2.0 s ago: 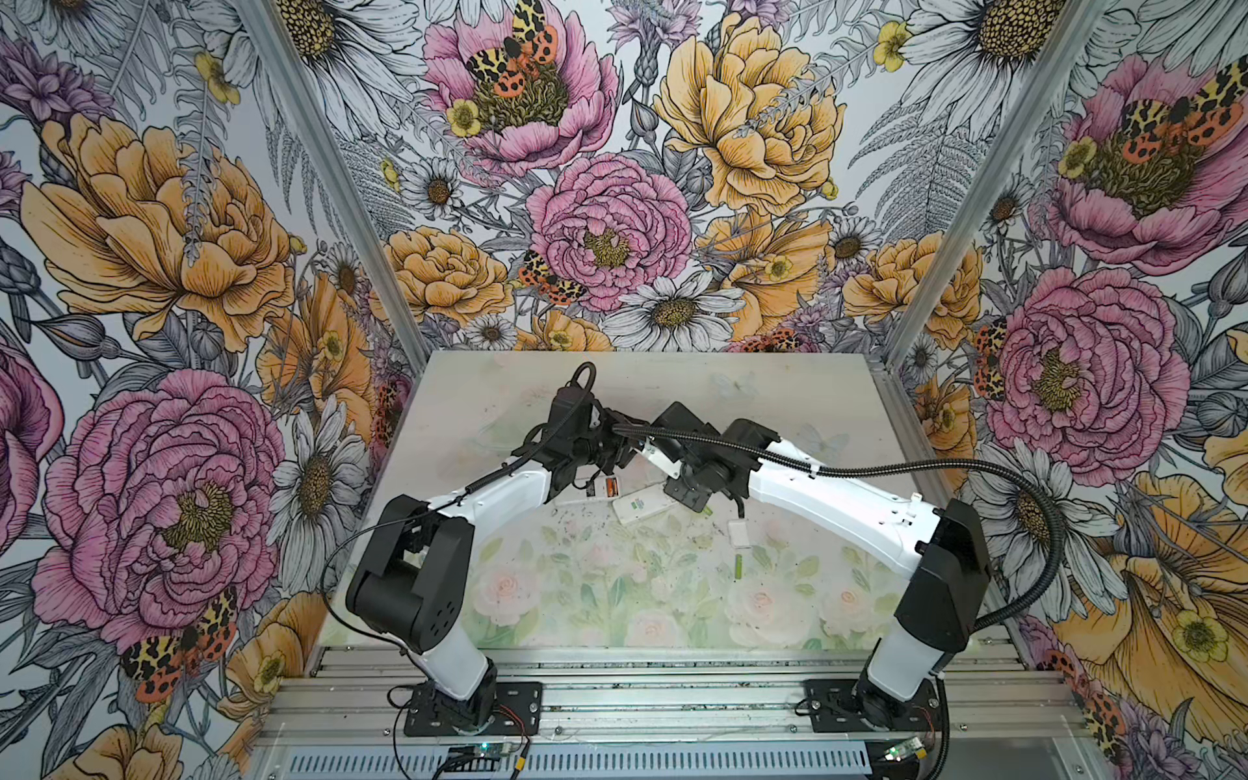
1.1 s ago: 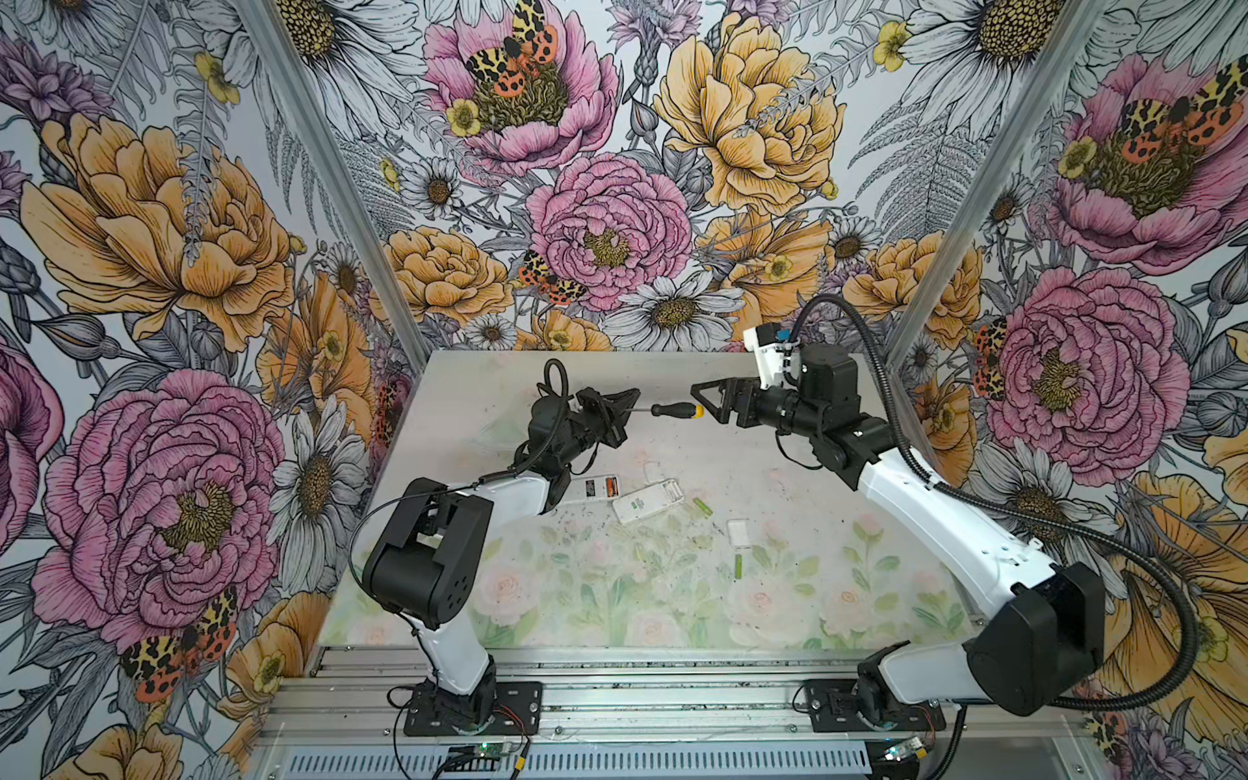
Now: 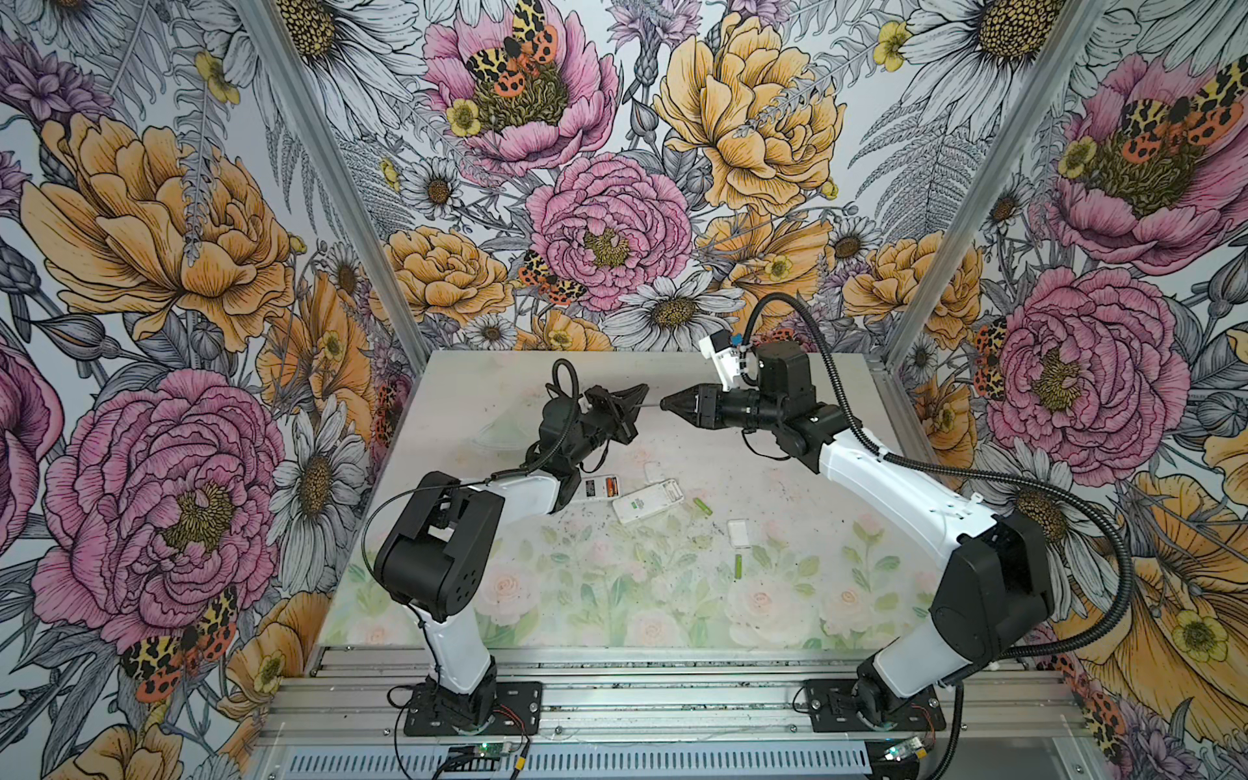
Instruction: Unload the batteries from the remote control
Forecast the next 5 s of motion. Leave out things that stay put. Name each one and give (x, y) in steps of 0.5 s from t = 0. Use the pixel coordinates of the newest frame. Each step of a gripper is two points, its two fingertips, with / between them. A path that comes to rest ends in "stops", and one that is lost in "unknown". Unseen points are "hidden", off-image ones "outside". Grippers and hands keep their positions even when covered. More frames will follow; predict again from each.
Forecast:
black and yellow screwdriver: (677, 406) (692, 409) (680, 428) (667, 447) (663, 454) (671, 467) stops
white remote with dark label: (587, 489) (587, 489) (587, 489) (587, 489) (593, 485) (613, 488) (621, 489) stops
red-orange battery: (610, 486) (610, 486) (610, 486) (610, 486) (615, 479) (635, 484) (644, 486) stops
left gripper: (647, 386)/(642, 400) (597, 369)/(599, 411) (589, 426)/(586, 458) (581, 484)/(574, 505) (579, 486)/(574, 505) (595, 488)/(592, 509) (600, 491)/(598, 512) (603, 493)/(599, 515) (610, 484)/(610, 503) stops
right gripper: (661, 402)/(661, 408) (694, 406)/(694, 411) (681, 424)/(683, 430) (668, 443)/(671, 449) (663, 450)/(667, 456) (666, 466)/(672, 472) stops

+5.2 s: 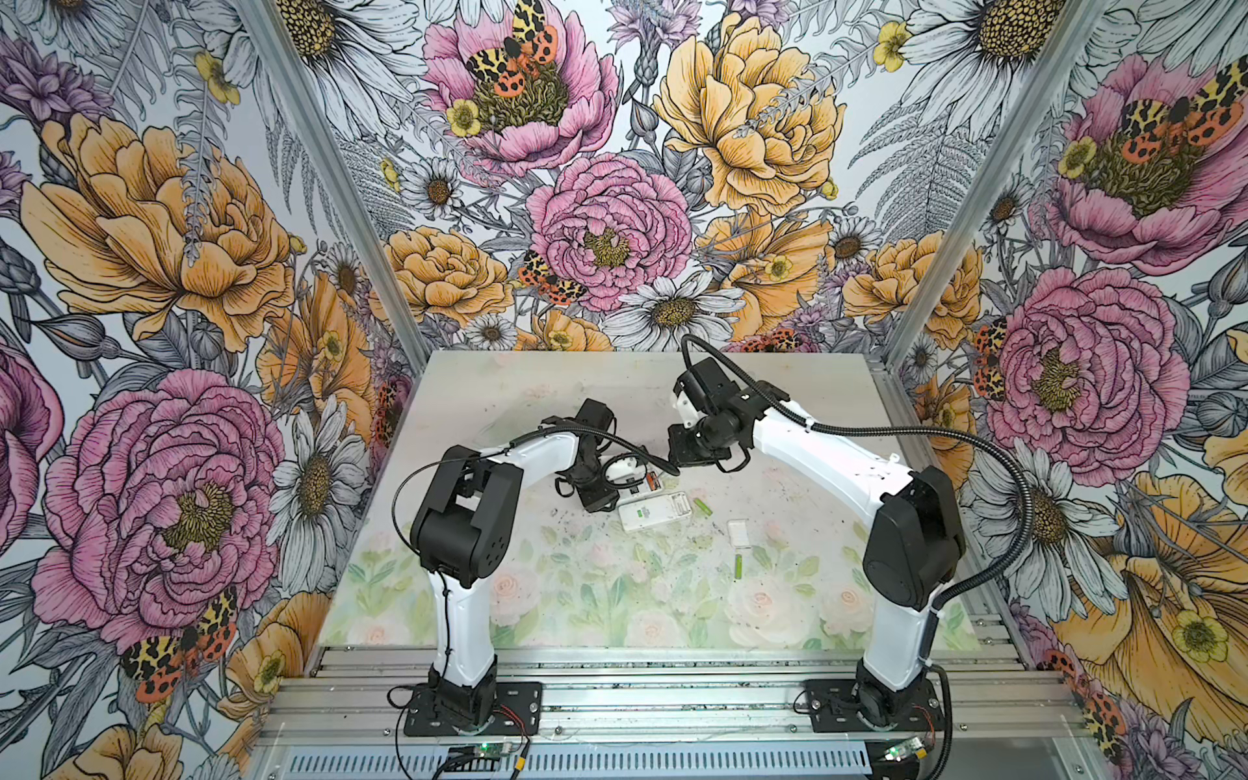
black and yellow screwdriver: (675, 464) (673, 465) (672, 467) (670, 476) (669, 489) (664, 484) (679, 454) (670, 459) (664, 465) stops
red-orange battery: (651, 480) (651, 480) (651, 480) (649, 475) (646, 468) (645, 464) (649, 469) (645, 453) stops
right gripper: (669, 462)/(675, 468) (669, 465)/(675, 471) (668, 467)/(674, 473) (667, 476)/(673, 479) (667, 491)/(674, 488) (661, 486)/(668, 482) (679, 452)/(681, 458) (669, 454)/(669, 462) (664, 461)/(666, 468) stops

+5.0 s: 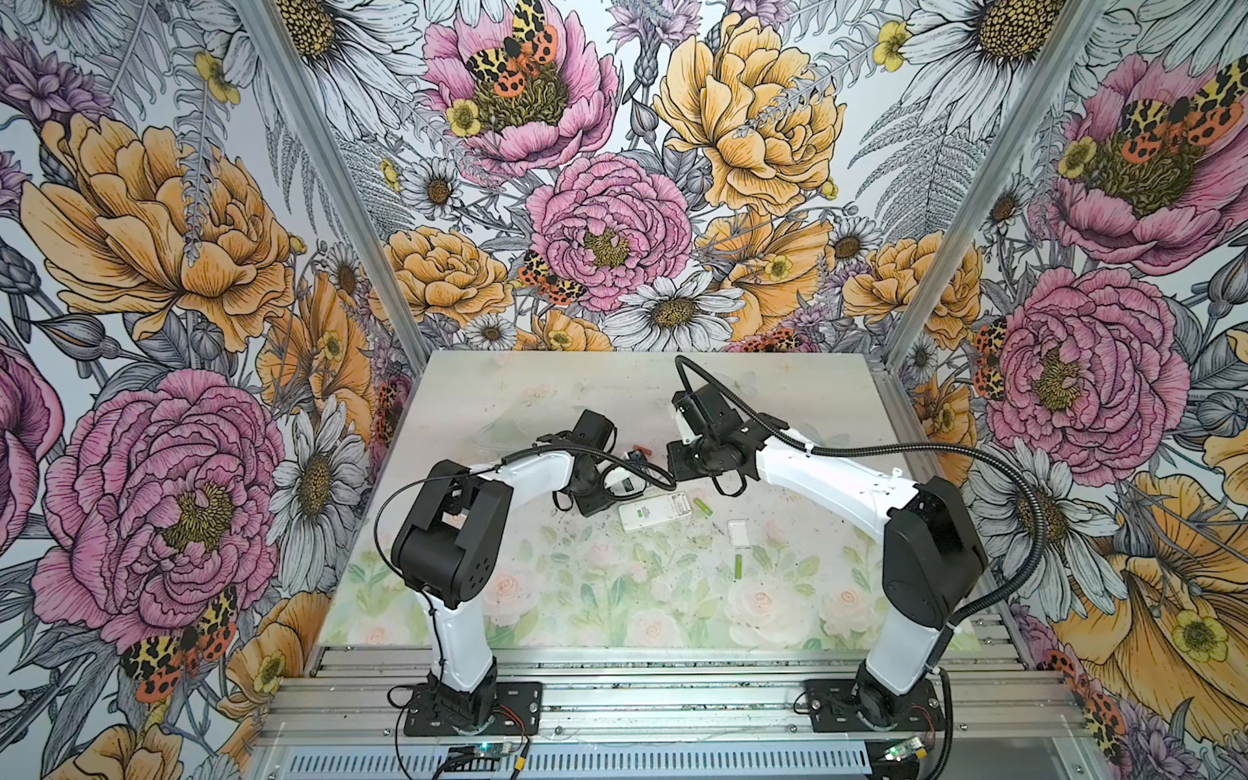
black and yellow screwdriver: (665, 468) (663, 474) (662, 475) hidden hidden hidden hidden hidden hidden hidden (702, 469)
right gripper: (667, 464)/(669, 472) (661, 472)/(665, 480) (660, 473)/(664, 481) (657, 476)/(661, 484) (653, 480)/(657, 488) (649, 484)/(653, 492) (644, 489)/(648, 497) (639, 495)/(643, 503) (636, 500)/(640, 508) (659, 490)/(662, 499) (697, 465)/(700, 474)

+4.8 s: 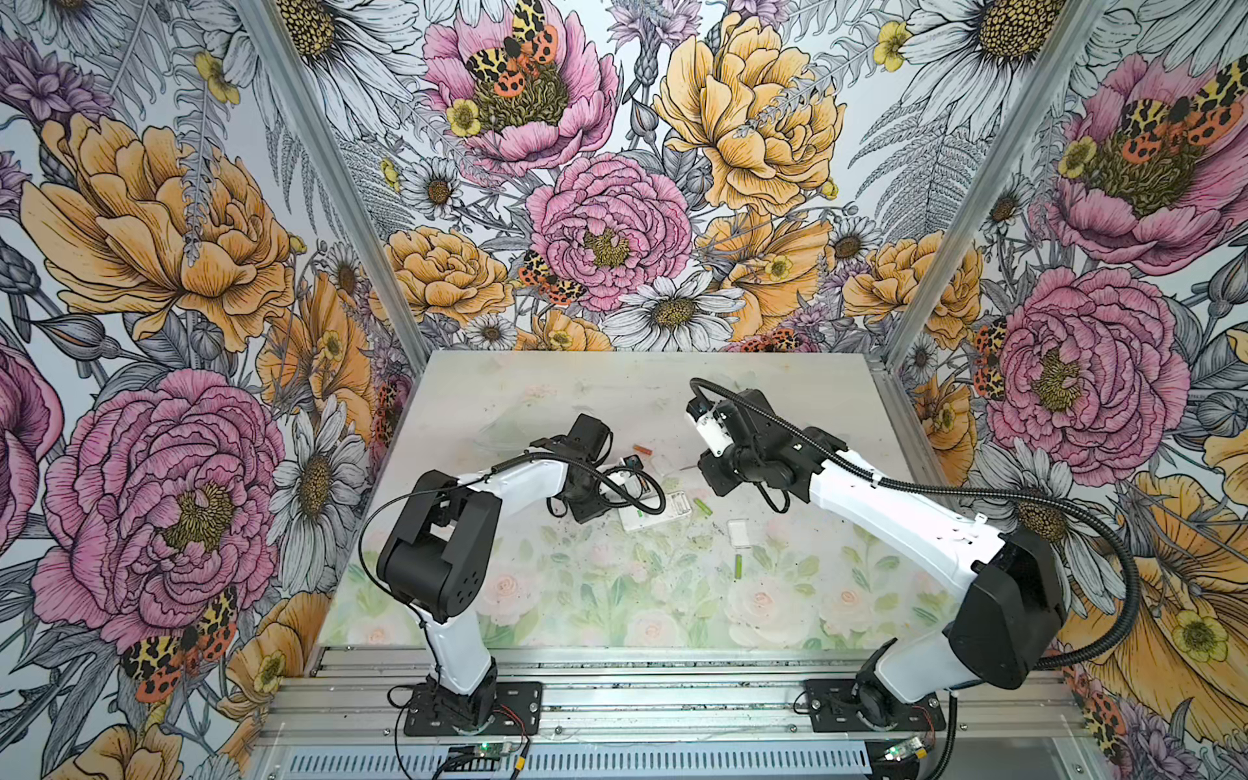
black and yellow screwdriver: (706, 468) (693, 471) (682, 471) (676, 470) (675, 470) (675, 470) (675, 471) (676, 472) (673, 474) (671, 474) hidden
right gripper: (702, 464)/(704, 474) (688, 465)/(691, 474) (676, 465)/(680, 473) (670, 464)/(674, 472) (669, 464)/(673, 472) (669, 464)/(673, 472) (669, 465)/(673, 473) (671, 466)/(674, 474) (667, 468)/(671, 476) (665, 468)/(669, 476) (657, 474)/(661, 482)

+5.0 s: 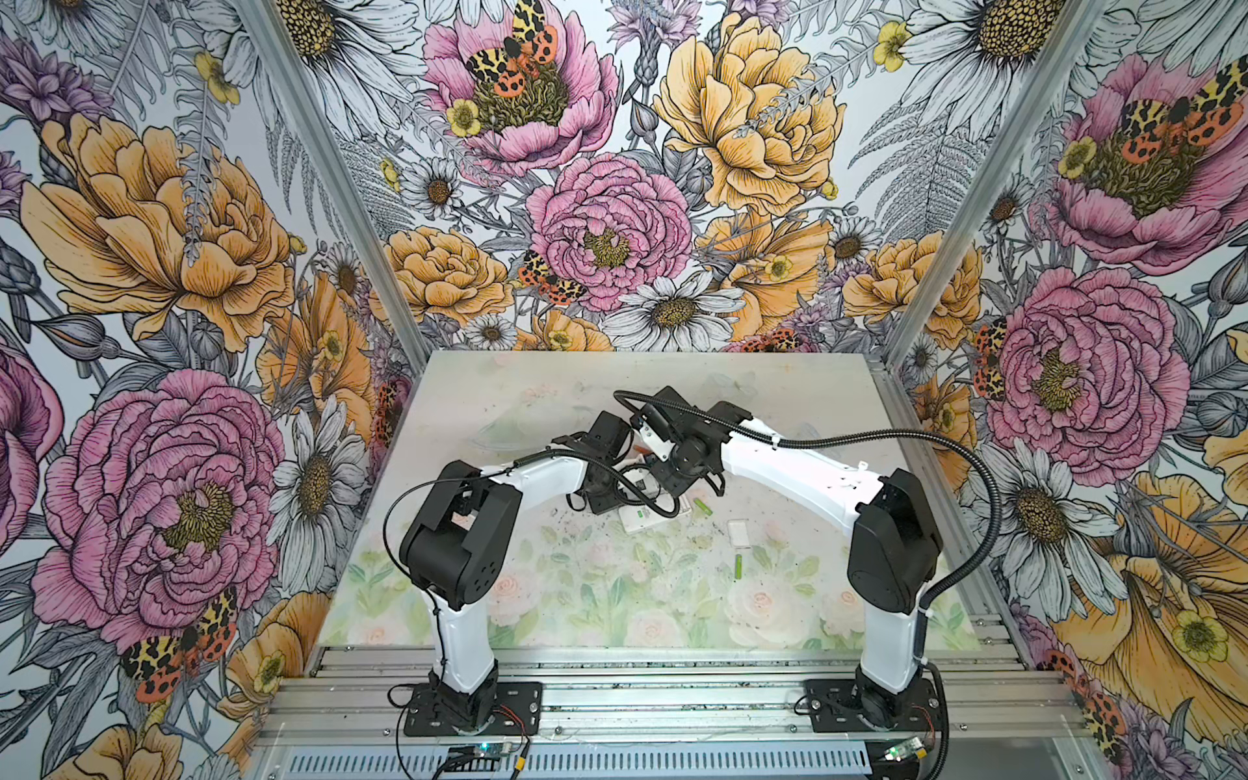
black and yellow screwdriver: hidden hidden (723, 441) (718, 442) (719, 439) (716, 436) (690, 460) (664, 482) (653, 487) hidden hidden
white remote with dark label: (636, 484) hidden (622, 472) (617, 465) (614, 466) (614, 466) (614, 466) (614, 468) (617, 474) (626, 484) (628, 484)
left gripper: (616, 486)/(624, 503) (614, 487)/(622, 505) (605, 482)/(616, 495) (602, 466)/(618, 474) (612, 438)/(623, 445) (630, 416)/(628, 435) (612, 451)/(635, 459) (610, 457)/(632, 464) stops
right gripper: (657, 474)/(661, 482) (653, 493)/(657, 501) (698, 454)/(700, 462) (712, 440)/(714, 447) (712, 436)/(714, 443) (710, 432)/(712, 440) (686, 456)/(688, 464) (658, 478)/(660, 486) (645, 484)/(647, 492) (638, 497)/(642, 505) (641, 499)/(645, 507)

